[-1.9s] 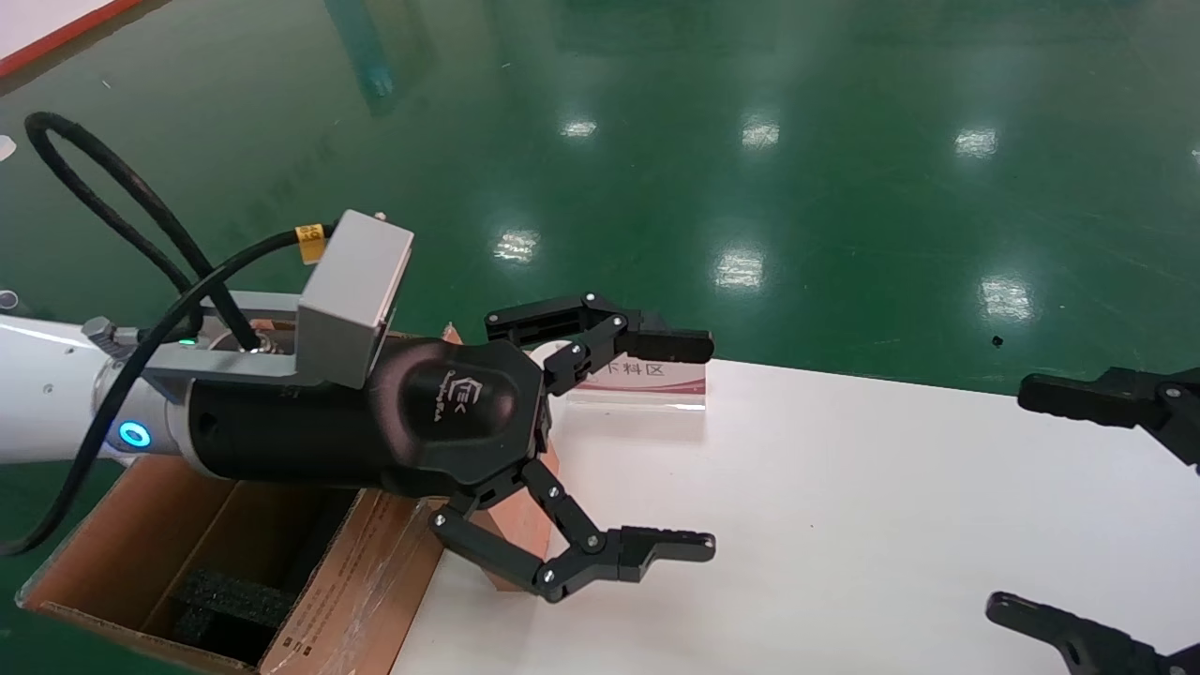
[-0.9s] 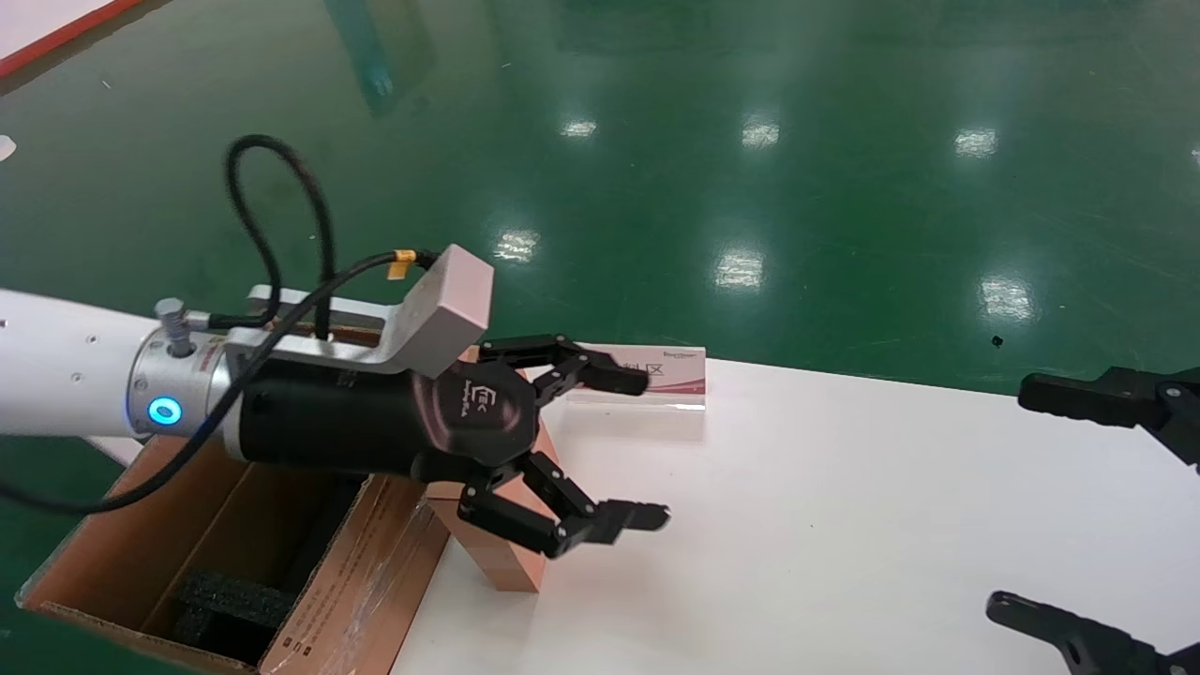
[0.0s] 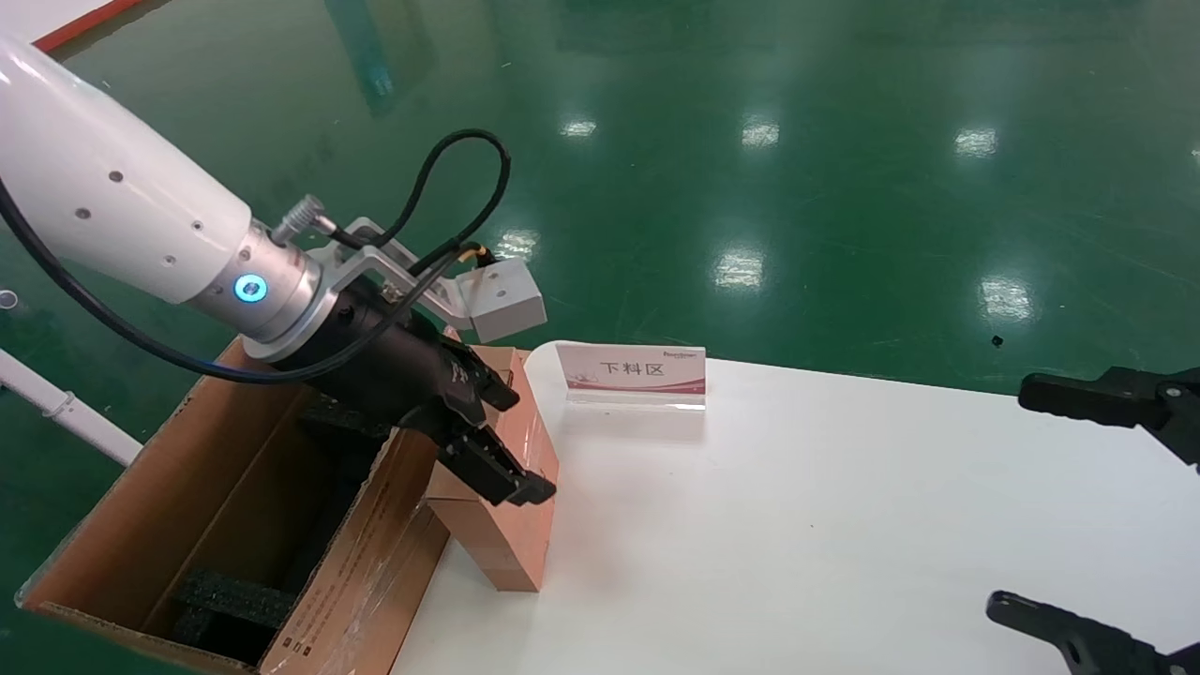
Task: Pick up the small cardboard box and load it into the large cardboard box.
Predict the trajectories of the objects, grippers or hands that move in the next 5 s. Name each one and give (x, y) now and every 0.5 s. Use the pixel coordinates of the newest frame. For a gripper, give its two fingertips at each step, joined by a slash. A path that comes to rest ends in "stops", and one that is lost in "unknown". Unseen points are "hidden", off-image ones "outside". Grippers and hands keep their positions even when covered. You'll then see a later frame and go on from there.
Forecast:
robot's left gripper: (552, 498)/(532, 421) (510, 507)/(480, 434) (460, 523)/(417, 456) (484, 509)/(435, 451) (500, 497)/(451, 442) (496, 522)/(447, 466) (503, 523)/(454, 471) (495, 521)/(445, 469) (492, 526)/(442, 474) stops
robot's right gripper: (1000, 615)/(1021, 388) (1000, 615)/(1021, 388) (1000, 615)/(1021, 389) (1000, 615)/(1021, 389) (1000, 615)/(1021, 389) (1000, 615)/(1021, 389) (1000, 615)/(1021, 389) (1000, 615)/(1021, 389) (1000, 615)/(1021, 389) (999, 614)/(1020, 389) (987, 593)/(1007, 398)

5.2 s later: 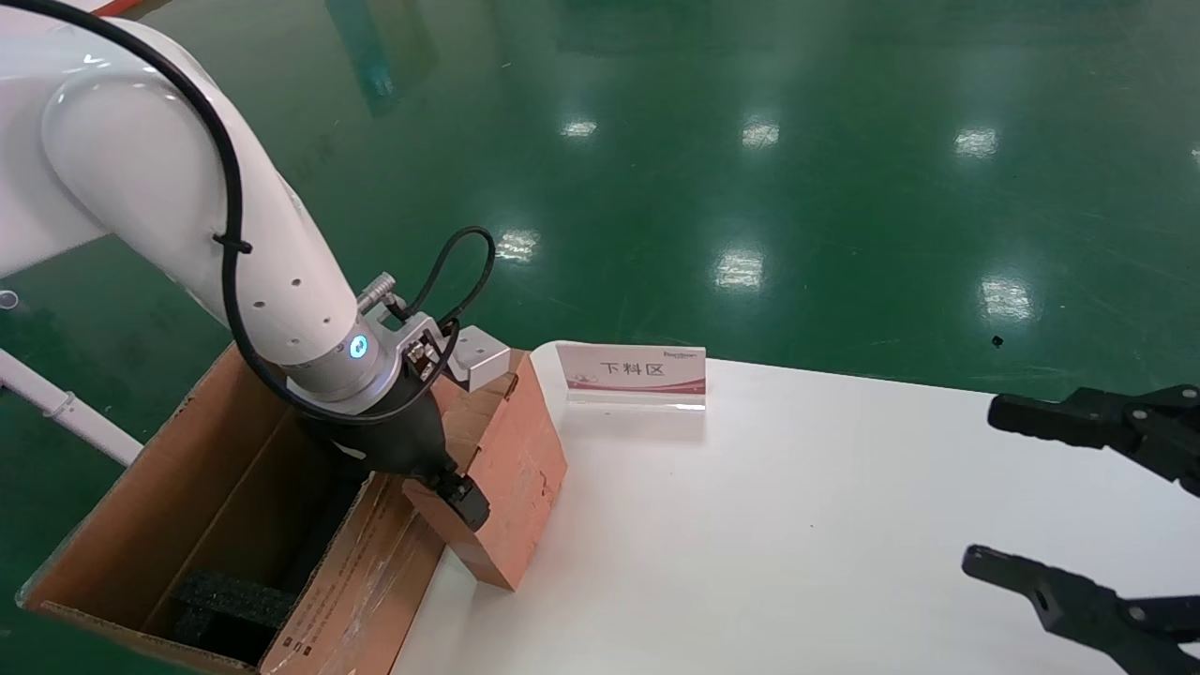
small cardboard box: (493, 469) (495, 465) (492, 412) (434, 288) (310, 265) (215, 392) (196, 416) (200, 411) (209, 433) (208, 439) (198, 439)
robot's left gripper: (487, 520)/(451, 483) (482, 509)/(463, 490) (480, 452)/(463, 435) (399, 312)/(380, 295) (260, 339)/(238, 325) (177, 430)/(154, 419) (164, 447)/(140, 436) (177, 440)/(153, 429) (180, 454)/(158, 443) (177, 458)/(155, 447) (164, 458)/(142, 447)
robot's right gripper: (979, 577)/(997, 406) (960, 521)/(970, 442) (958, 488)/(960, 469) stops

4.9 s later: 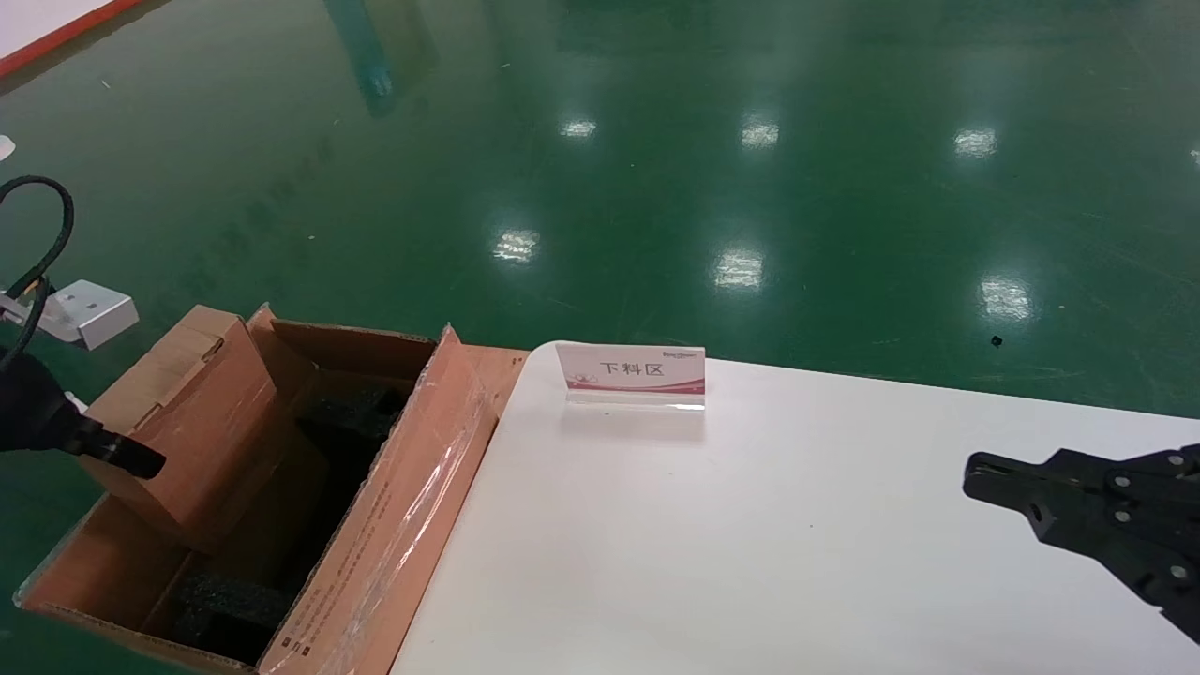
small cardboard box: (197, 439) (204, 444) (208, 454) (199, 464) (197, 472) (221, 482) (266, 511) (300, 544) stops
robot's left gripper: (165, 457)/(143, 446) (168, 463)/(146, 452) (172, 473)/(151, 462) (169, 489)/(148, 479) (164, 497)/(142, 488) (168, 499)/(136, 485) (180, 500)/(125, 477) (284, 436)/(234, 394) (422, 404)/(389, 344) (518, 434)/(499, 355) (617, 488)/(611, 385)
robot's right gripper: (958, 483)/(960, 473) (958, 483)/(960, 473) (958, 484)/(960, 473) (958, 484)/(960, 473) (958, 483)/(960, 472) (958, 483)/(960, 472) (958, 483)/(960, 472) (958, 483)/(960, 472) (959, 482)/(960, 472) (959, 489)/(962, 464) (963, 529)/(975, 433)

